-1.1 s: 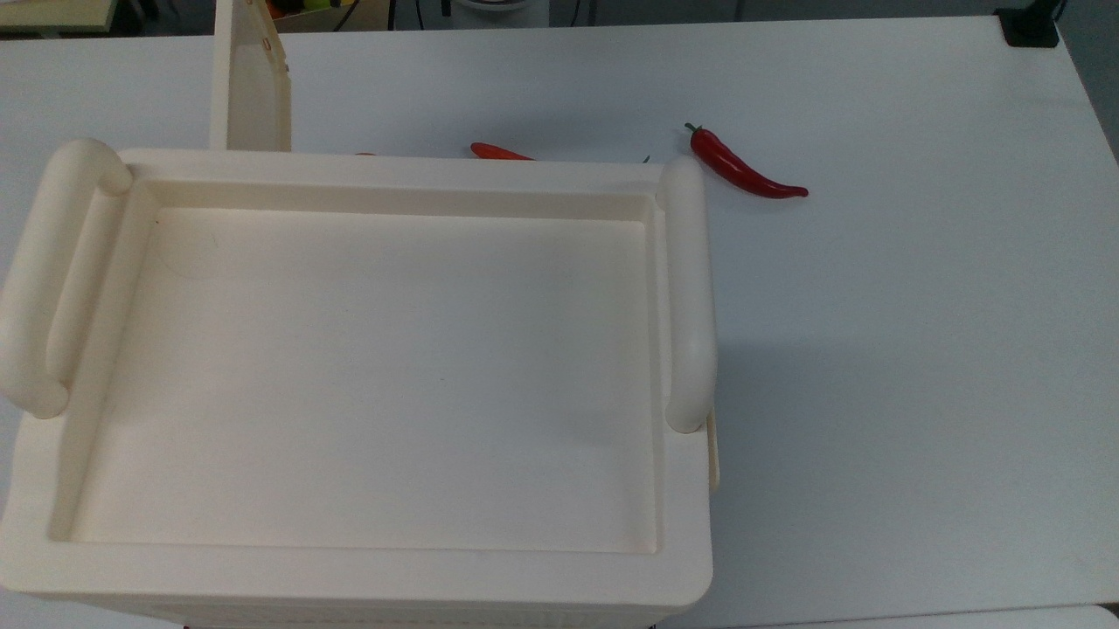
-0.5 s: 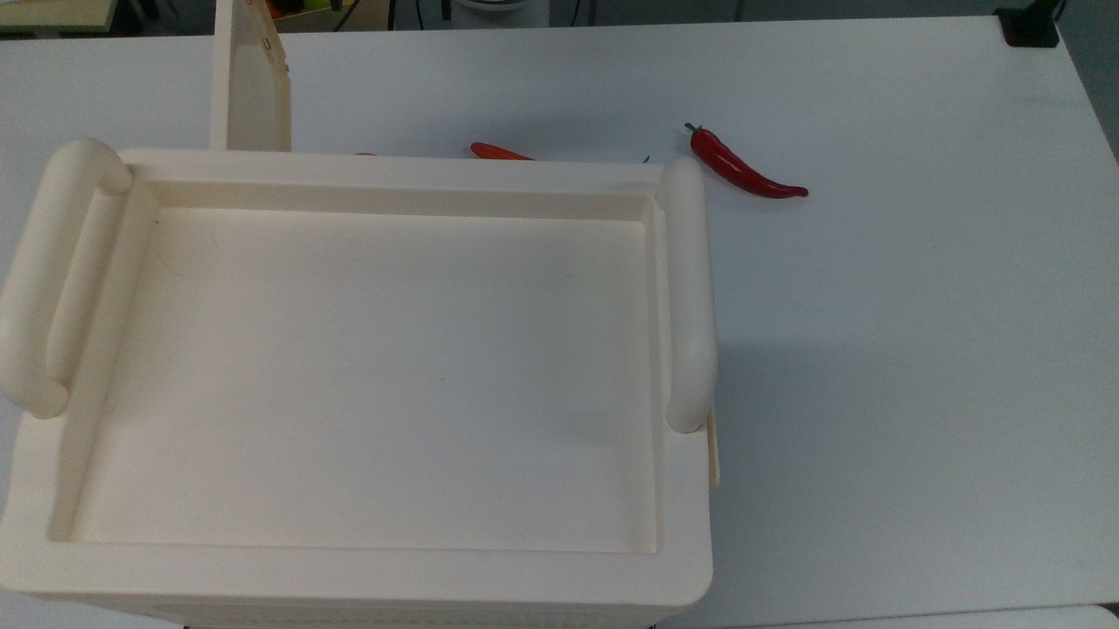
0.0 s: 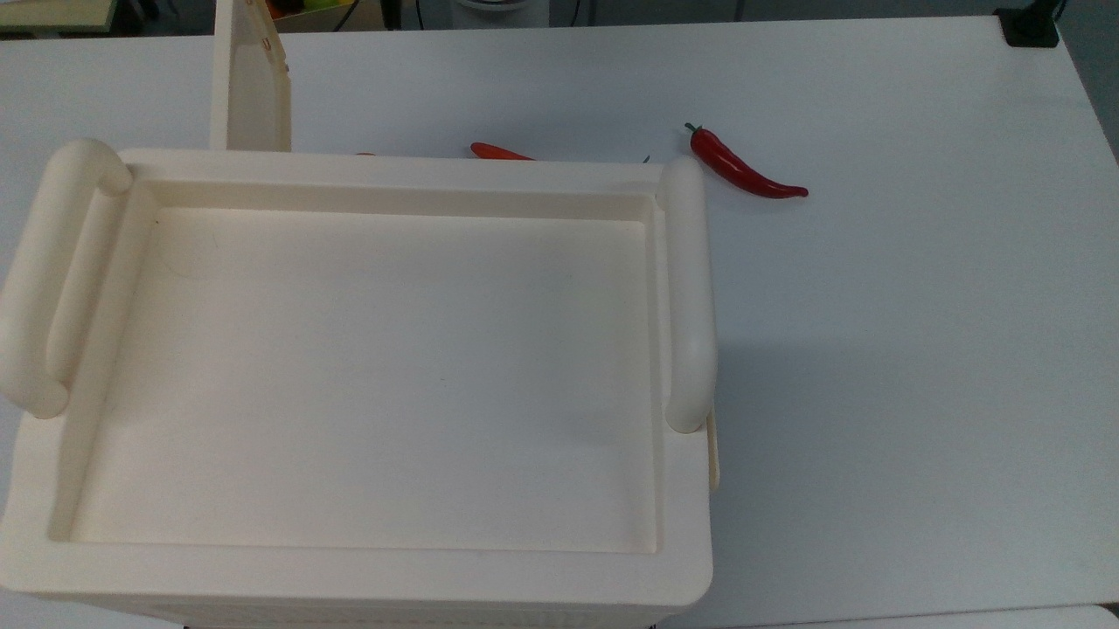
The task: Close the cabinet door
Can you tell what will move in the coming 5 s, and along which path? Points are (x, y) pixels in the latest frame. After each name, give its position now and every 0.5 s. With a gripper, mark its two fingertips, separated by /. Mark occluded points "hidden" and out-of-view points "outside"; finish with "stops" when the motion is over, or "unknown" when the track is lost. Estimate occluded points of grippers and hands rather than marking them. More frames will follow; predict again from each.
cream cabinet door: (254, 126) (254, 126) (254, 126) (254, 126) (254, 126) (266, 128) (348, 147) (388, 176) hidden hidden hidden
gripper: (390, 14)/(399, 15) (388, 9)/(390, 9) outside outside (150, 38)/(151, 38) (200, 63)/(201, 63) (314, 80)/(314, 80) (394, 129)/(395, 129) (391, 171)/(392, 171) (394, 204)/(395, 204) (398, 214)/(399, 214)

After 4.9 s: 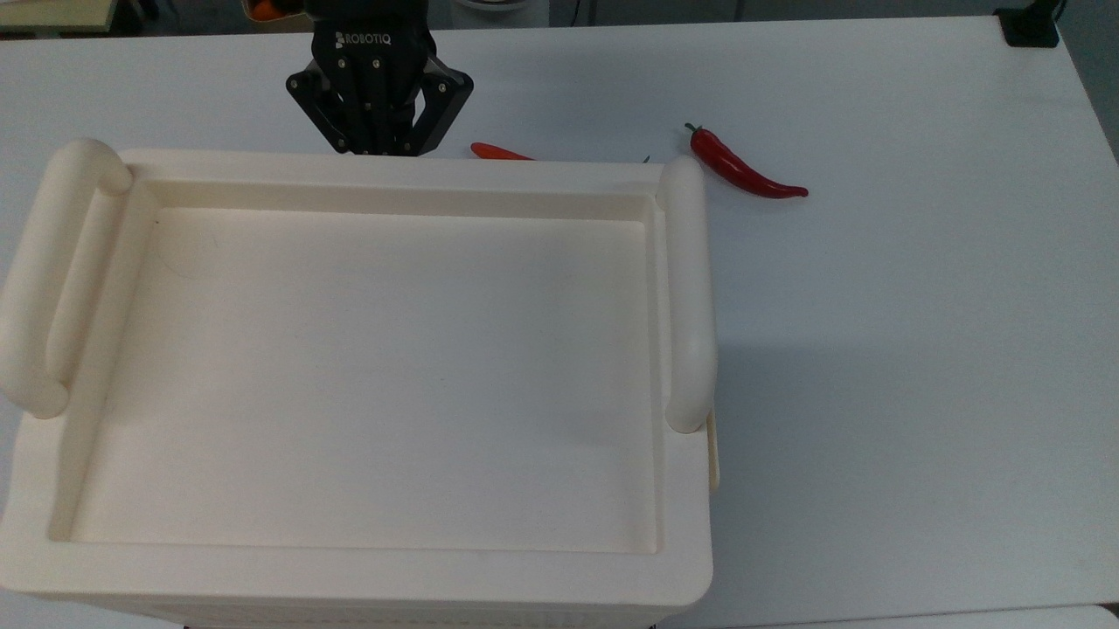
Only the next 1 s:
gripper: (397, 214)/(398, 214) (406, 195)/(407, 196) (411, 49)/(412, 49)

